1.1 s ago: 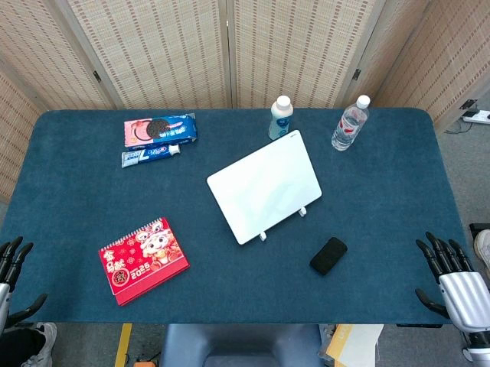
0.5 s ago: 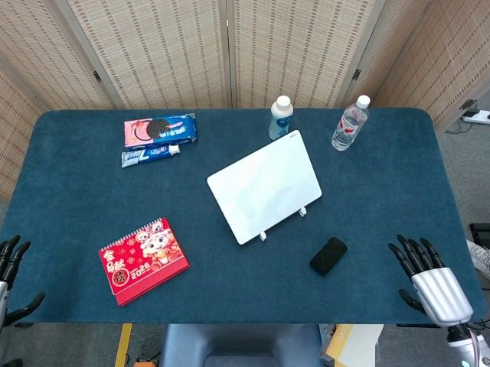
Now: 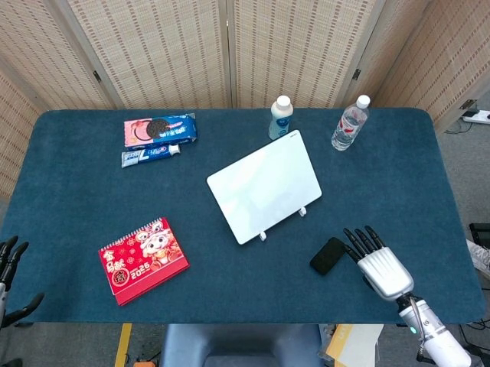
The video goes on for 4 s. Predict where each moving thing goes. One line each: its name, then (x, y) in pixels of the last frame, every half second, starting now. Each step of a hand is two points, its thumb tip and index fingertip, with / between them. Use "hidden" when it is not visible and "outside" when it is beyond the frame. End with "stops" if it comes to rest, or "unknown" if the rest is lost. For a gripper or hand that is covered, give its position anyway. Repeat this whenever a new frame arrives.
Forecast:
black whiteboard eraser: (328, 255) (328, 255) (332, 258) (332, 240) (297, 207) (278, 191) (273, 186) stops
left robot hand: (42, 294)/(28, 243) (39, 294)/(23, 243) (37, 295)/(19, 244) (38, 295)/(21, 244) (40, 297)/(25, 245) (38, 298)/(21, 246) (36, 298)/(18, 246) (34, 295)/(17, 245) (38, 294)/(23, 245)
right robot hand: (363, 277)/(342, 245) (331, 265)/(320, 242) (326, 264)/(319, 244) (330, 248)/(324, 225) (299, 216)/(292, 194) (281, 200)/(273, 175) (277, 196)/(266, 166) (285, 206)/(273, 170) (319, 239)/(309, 198)

